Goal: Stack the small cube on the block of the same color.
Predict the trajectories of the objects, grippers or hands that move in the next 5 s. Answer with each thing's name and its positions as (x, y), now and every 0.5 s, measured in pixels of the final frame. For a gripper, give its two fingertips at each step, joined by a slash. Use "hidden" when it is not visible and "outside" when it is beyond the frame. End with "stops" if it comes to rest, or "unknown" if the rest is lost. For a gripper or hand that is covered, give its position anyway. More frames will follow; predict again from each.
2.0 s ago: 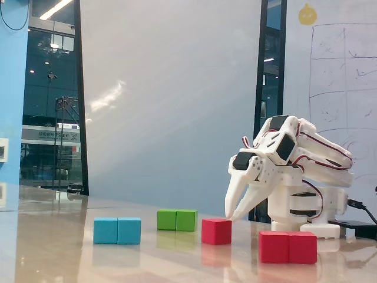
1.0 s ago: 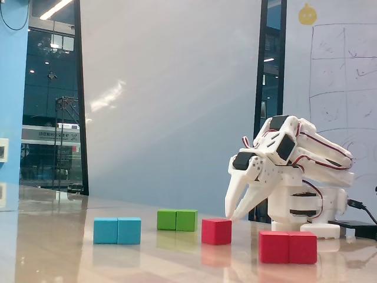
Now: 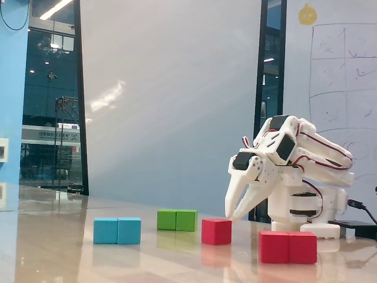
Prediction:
gripper: (232, 220)/(232, 220) (232, 220)/(232, 220) (232, 220)/(232, 220) (232, 220)/(232, 220) (222, 168)/(222, 168) (204, 157)/(204, 157) (210, 186)/(210, 186) (226, 193)/(214, 194) (228, 193)/(199, 194) (228, 214)/(199, 216) (229, 231)/(200, 235)

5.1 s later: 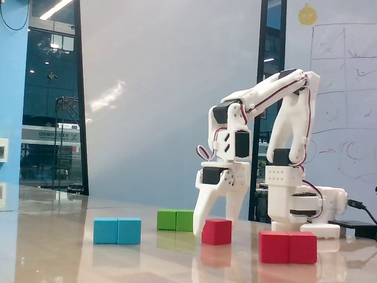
small red cube: (216, 232) (218, 231) (221, 231) (219, 228) (210, 200) (255, 170) (286, 167) (285, 177) (284, 195) (282, 208) (281, 211)
gripper: (228, 234)/(199, 238) (227, 237)/(209, 239) (229, 240)/(216, 242) (229, 240)/(216, 242) (211, 214)/(198, 210) (249, 178)/(245, 165) (322, 185)/(331, 172) (288, 194)/(291, 184) (281, 211)/(287, 205) (281, 222)/(287, 218) (280, 216)/(285, 212)

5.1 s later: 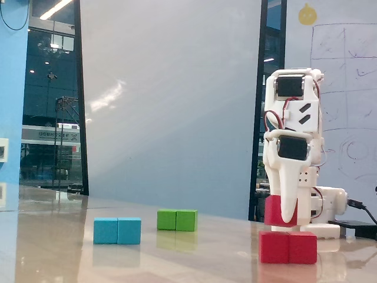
small red cube: (281, 211) (281, 213) (281, 214) (282, 220) stops
gripper: (280, 223)/(285, 219) (280, 227)/(285, 224) (280, 227)/(285, 224) (280, 225)/(292, 219) (281, 212)/(293, 203) (223, 160)/(216, 133) (201, 168)/(184, 135) (210, 195)/(184, 167) (220, 212)/(195, 185) (229, 215)/(202, 192) (229, 215)/(226, 213)

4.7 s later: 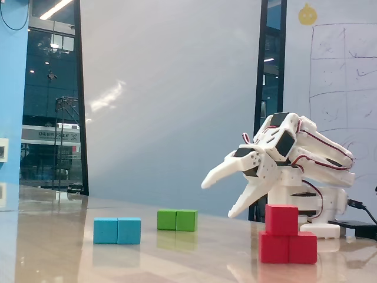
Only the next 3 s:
gripper: (229, 216)/(204, 193) (230, 215)/(230, 215) stops

